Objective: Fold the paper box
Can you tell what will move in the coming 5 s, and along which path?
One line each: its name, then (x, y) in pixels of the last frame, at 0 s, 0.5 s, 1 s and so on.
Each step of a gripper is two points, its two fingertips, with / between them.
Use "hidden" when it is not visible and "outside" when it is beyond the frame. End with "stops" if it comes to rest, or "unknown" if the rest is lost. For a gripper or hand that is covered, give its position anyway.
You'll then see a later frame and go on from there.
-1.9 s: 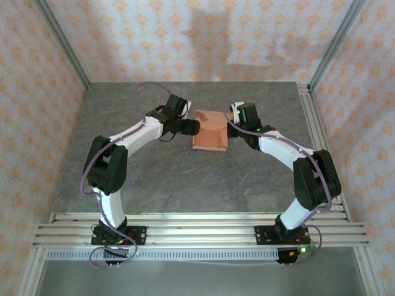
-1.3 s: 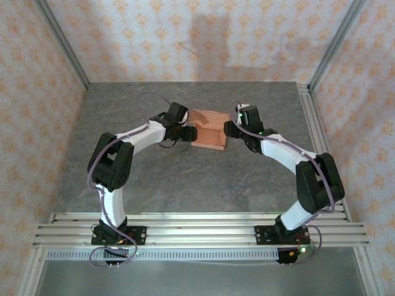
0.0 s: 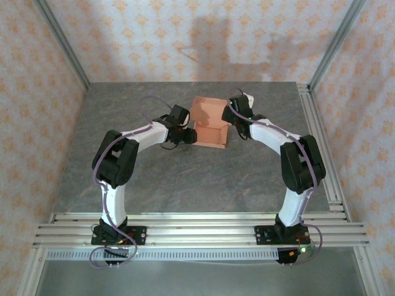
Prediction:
salmon paper box: (210, 122) (210, 122) (211, 123) (211, 121) (212, 120) (214, 120) (209, 118) (202, 118) (199, 119) (199, 120) (206, 126)
robot's left gripper: (186, 139)/(194, 138) (187, 140)/(195, 139) (189, 138)/(197, 138) (189, 139)/(197, 138) (189, 138)/(197, 138) (177, 134)/(188, 132) (172, 138)/(179, 132) (198, 130)/(204, 126) (195, 130)/(201, 125) (195, 131)/(201, 126) (193, 133)/(203, 126)
robot's right gripper: (228, 113)/(244, 117) (227, 114)/(243, 118) (224, 126)/(234, 128) (225, 131)/(227, 131) (225, 130)/(227, 130) (228, 131)/(228, 131) (222, 120)/(222, 120) (212, 122)/(212, 122) (207, 120)/(207, 120) (208, 121)/(208, 120) (217, 123)/(217, 123)

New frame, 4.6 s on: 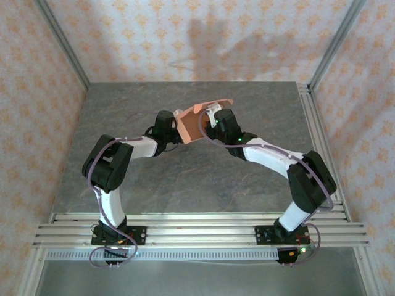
salmon paper box: (199, 120) (208, 127) (214, 137) stops
robot's left gripper: (194, 132)/(202, 126) (190, 134)/(200, 126) (169, 132)/(180, 123) (163, 129)/(176, 121) (161, 130)/(176, 123) (165, 122)/(183, 122) (192, 114)/(202, 124) (195, 119)/(198, 124) (197, 122)/(197, 123) stops
robot's right gripper: (209, 121)/(209, 121) (220, 125)/(220, 125) (231, 140)/(231, 140) (232, 145)/(232, 145) (227, 148)/(233, 147) (223, 143)/(238, 142) (235, 136)/(250, 135) (233, 138)/(248, 137) (233, 138)/(247, 137) (239, 132)/(250, 130) (238, 130)/(241, 129)

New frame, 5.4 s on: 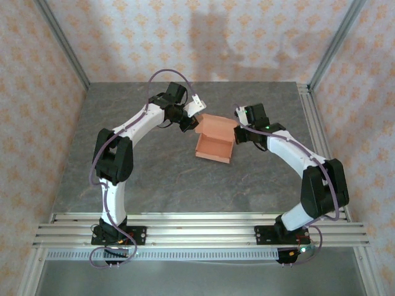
salmon paper box: (216, 138) (215, 134) (214, 131) (216, 129) (217, 124) (219, 131) stops
robot's right gripper: (238, 132)/(238, 132) (238, 132)/(238, 132) (237, 125)/(237, 125) (237, 124)/(237, 124) (238, 132)/(252, 134) (236, 133)/(245, 133) (234, 142)/(236, 142) stops

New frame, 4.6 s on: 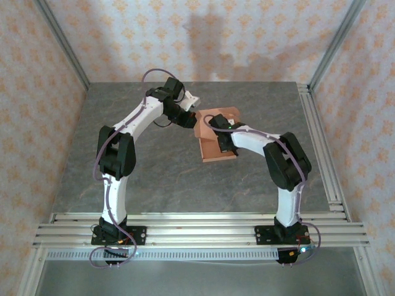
salmon paper box: (217, 133) (218, 134) (217, 135) (215, 136) (213, 143) (213, 143) (212, 141) (211, 135) (212, 131) (214, 129) (216, 129)
robot's left gripper: (195, 125)/(195, 126) (195, 126)/(195, 126) (194, 126)/(194, 126) (193, 128)/(193, 128) (192, 131)/(192, 131) (192, 131)/(192, 131) (192, 131)/(192, 131) (191, 126)/(192, 126) (192, 121)/(192, 121) (196, 119)/(196, 119) (201, 120)/(201, 120)
robot's right gripper: (233, 144)/(233, 144) (234, 144)/(234, 144) (228, 147)/(235, 146) (232, 136)/(246, 135) (235, 127)/(244, 124) (233, 134)/(237, 132) (234, 133)/(234, 133) (233, 125)/(233, 125) (232, 122)/(232, 122) (233, 122)/(233, 122) (237, 122)/(237, 122)

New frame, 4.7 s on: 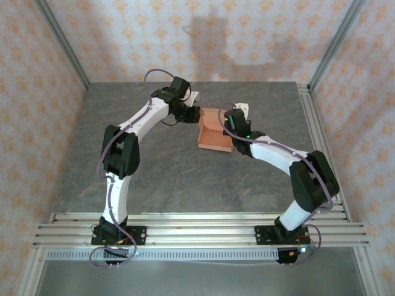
robot's left gripper: (198, 120)/(198, 120) (201, 119)/(201, 119) (201, 122)/(201, 122) (200, 122)/(200, 122) (201, 124)/(201, 124) (201, 125)/(201, 125) (201, 126)/(201, 126) (199, 131)/(199, 131) (197, 136)/(197, 136) stops
robot's right gripper: (235, 121)/(235, 121) (237, 122)/(237, 122) (235, 126)/(235, 126) (234, 126)/(234, 126) (234, 129)/(234, 129) (234, 128)/(234, 128) (234, 130)/(234, 130) (231, 132)/(231, 132) (228, 135)/(228, 135) (225, 139)/(226, 140) (216, 146)/(233, 145)

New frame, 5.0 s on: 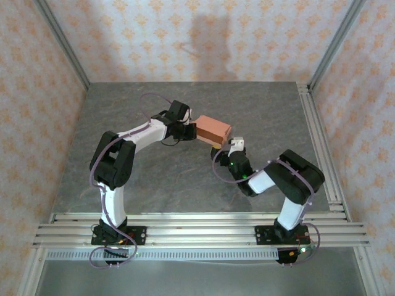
salmon paper box: (212, 129) (211, 130) (210, 130) (209, 132) (208, 133) (208, 132) (207, 132) (207, 127) (207, 126) (208, 125) (216, 119)
robot's left gripper: (195, 135)/(195, 135) (187, 135)/(190, 135) (160, 135)/(179, 132) (164, 126)/(183, 122) (179, 120)/(193, 118) (189, 120)/(198, 120) (193, 122)/(196, 122) (192, 122)/(193, 122) (192, 122)/(193, 122) (189, 124)/(193, 123) (178, 114)/(195, 118)
robot's right gripper: (216, 146)/(233, 145) (218, 137)/(237, 134) (222, 110)/(240, 114) (220, 129)/(238, 130) (219, 129)/(237, 129) (223, 124)/(238, 130) (222, 125)/(235, 133) (220, 123)/(232, 132) (217, 120)/(224, 128) (221, 119)/(224, 123) (228, 113)/(231, 118)

